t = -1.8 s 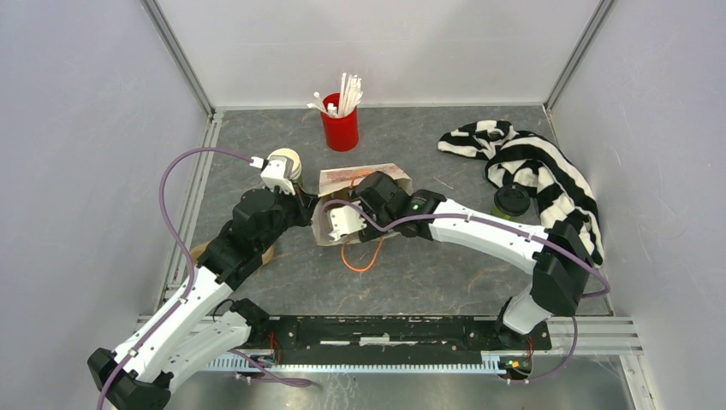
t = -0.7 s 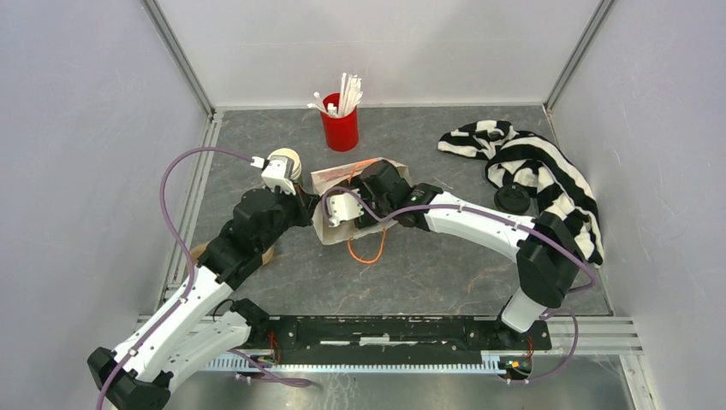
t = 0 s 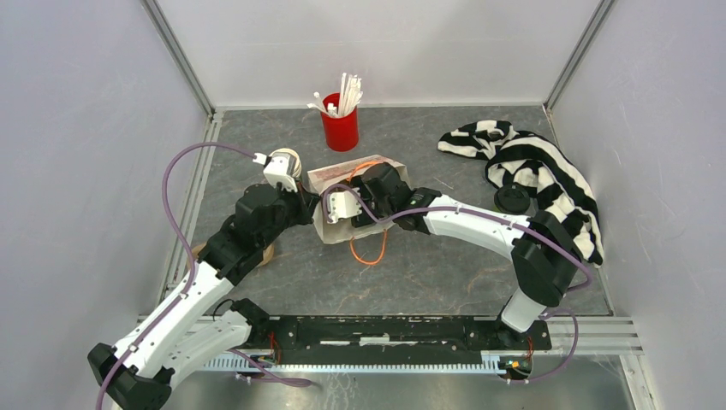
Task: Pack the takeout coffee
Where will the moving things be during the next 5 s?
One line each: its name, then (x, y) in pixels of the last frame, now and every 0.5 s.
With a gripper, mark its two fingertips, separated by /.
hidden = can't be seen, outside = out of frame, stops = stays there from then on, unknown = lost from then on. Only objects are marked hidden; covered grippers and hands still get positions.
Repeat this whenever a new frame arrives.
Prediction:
paper bag with orange handles: (360, 200) (362, 204) (367, 209) (370, 213) (371, 212) (371, 207) (369, 205) (373, 211) (375, 212) (373, 209) (371, 204)
robot's left gripper: (319, 194)/(319, 194) (321, 192)/(321, 192) (328, 193)/(328, 193) (334, 204)/(334, 204) (327, 192)/(327, 192) (327, 184)/(327, 184) (325, 182)/(325, 182) (327, 183)/(327, 183) (331, 185)/(331, 185) (328, 186)/(335, 184) (282, 166)/(309, 153)
robot's right gripper: (369, 203)/(366, 178) (370, 209)/(369, 183) (376, 223)/(377, 196) (386, 239)/(387, 212) (383, 239)/(385, 212) (377, 229)/(380, 203) (376, 226)/(382, 194) (375, 220)/(386, 188) (367, 204)/(380, 175) (372, 171)/(398, 136) (443, 204)/(479, 189)

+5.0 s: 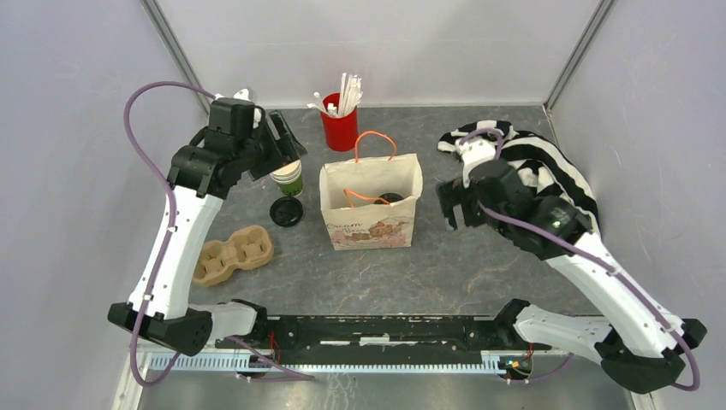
paper bag with orange handles: (371, 204) (371, 204) (372, 206) (375, 209) (378, 214) (379, 216) (381, 215) stops
green coffee cup with black lid: (388, 208) (388, 208) (387, 210) (383, 211) (377, 212) (374, 213) stops
robot's left gripper: (281, 164)/(307, 152) (327, 159)/(334, 157) (334, 187)/(338, 186) (337, 215)/(341, 214) (349, 243)/(352, 241) (339, 259)/(343, 257) (370, 271)/(372, 271) (374, 270)/(379, 267) (296, 217)/(309, 211) (311, 179)/(322, 174) (330, 199)/(343, 195)
robot's right gripper: (443, 211)/(478, 196) (412, 265)/(438, 264) (404, 248)/(429, 255) (411, 225)/(437, 231) (394, 193)/(420, 193) (418, 225)/(445, 218) (393, 210)/(419, 206) (404, 195)/(431, 187) (445, 233)/(476, 225) (430, 272)/(456, 277) (421, 255)/(447, 262)

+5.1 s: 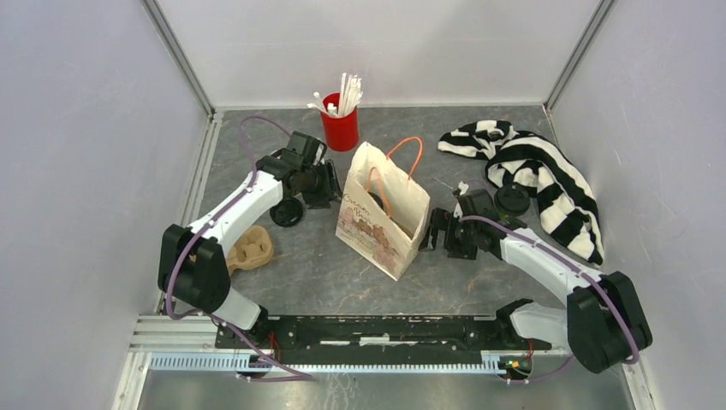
green coffee cup with black lid: (509, 205) (509, 205) (509, 205) (509, 205) (509, 205) (509, 205) (508, 204) (501, 196) (483, 158) (458, 140) (452, 138)
robot's left gripper: (332, 206)/(345, 202) (319, 232)/(336, 227) (301, 224)/(326, 219) (295, 225)/(322, 223) (293, 223)/(321, 222) (293, 223)/(320, 222) (293, 218)/(320, 217) (302, 196)/(328, 192) (336, 196)/(351, 195) (339, 186)/(340, 186) (330, 182)/(342, 182)
robot's right gripper: (420, 248)/(446, 254) (429, 216)/(459, 214) (480, 185)/(516, 182) (501, 191)/(536, 193) (498, 196)/(532, 196) (498, 196)/(528, 198) (499, 196)/(527, 198) (495, 190)/(523, 191) (486, 154)/(515, 150) (465, 144)/(490, 131) (459, 145)/(483, 130)

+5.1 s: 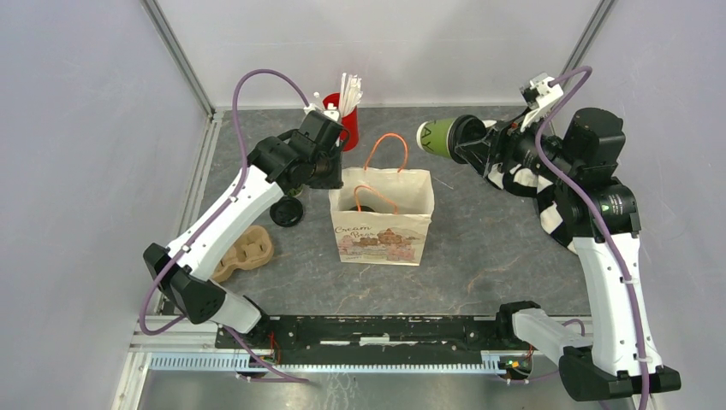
paper bag with orange handles: (381, 216) (369, 208) (349, 205) (344, 211) (339, 217) (339, 213) (339, 218) stops
green coffee cup with black lid: (361, 220) (354, 211) (335, 204) (333, 206) (331, 208) (330, 208) (330, 208) hidden hidden hidden (329, 214)
green coffee cup with black lid: (450, 138) (430, 137) (376, 139) (373, 182) (369, 225) (357, 235) (356, 230) hidden hidden hidden hidden
robot's left gripper: (333, 182)/(340, 182) (331, 170)/(331, 170) (311, 174)/(311, 174) (303, 181)/(303, 181) (304, 182)/(304, 182) (305, 184)/(305, 184) (305, 181)/(305, 181) (305, 184)/(305, 184) (301, 193)/(301, 193) (299, 204)/(299, 204) (302, 205)/(302, 205)
robot's right gripper: (459, 145)/(483, 130) (443, 147)/(463, 127) (398, 149)/(412, 122) (365, 206)/(372, 170) (388, 238)/(392, 200) (362, 248)/(370, 212) (359, 241)/(369, 204) (346, 238)/(355, 203) (351, 240)/(356, 208) (365, 237)/(365, 206) (366, 227)/(366, 197)

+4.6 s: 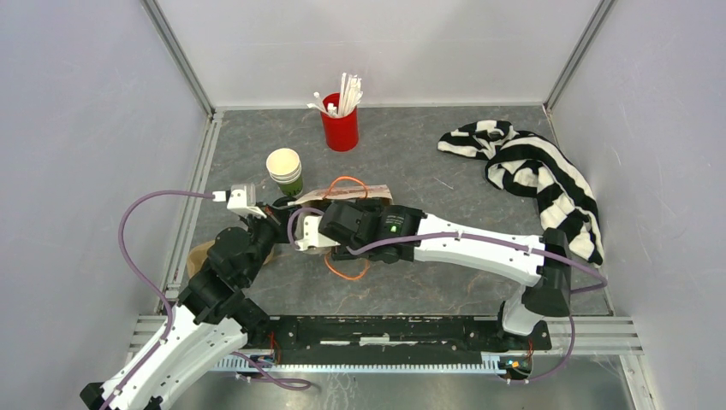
paper bag with orange handles: (341, 219) (346, 218) (347, 216) (348, 213) (349, 211) (350, 210) (351, 209) (351, 209) (352, 210) (354, 210) (361, 211)
robot's left gripper: (299, 204)/(299, 204) (303, 205)/(303, 205) (304, 204)/(304, 204) (306, 205)/(306, 205) (309, 205)/(309, 205) (309, 204)/(309, 204) (310, 204)/(310, 204) (310, 203)/(310, 203) (311, 202)/(311, 202) (312, 198)/(312, 198) (320, 197)/(320, 197)
robot's right gripper: (365, 234)/(366, 204) (366, 226)/(364, 196) (371, 219)/(364, 191) (366, 213)/(357, 185) (374, 215)/(365, 188) (367, 212)/(358, 186) (365, 211)/(358, 185) (368, 210)/(362, 184) (371, 212)/(366, 185) (369, 214)/(366, 187) (372, 219)/(370, 191)

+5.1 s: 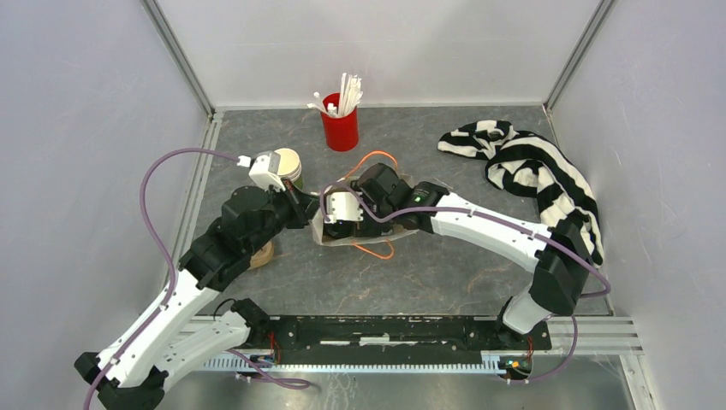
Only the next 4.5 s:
robot's left gripper: (323, 198)/(323, 198) (330, 197)/(330, 197) (316, 194)/(320, 192) (293, 179)/(307, 175) (283, 177)/(297, 173) (280, 180)/(294, 176) (281, 182)/(301, 177) (297, 162)/(325, 154) (300, 114)/(324, 105) (313, 95)/(328, 93)
robot's right gripper: (374, 222)/(373, 194) (385, 239)/(386, 211) (380, 243)/(381, 216) (379, 242)/(380, 215) (378, 240)/(380, 214) (372, 233)/(377, 200) (361, 207)/(375, 171) (406, 167)/(441, 137) (468, 178)/(507, 163) (459, 183)/(493, 169)

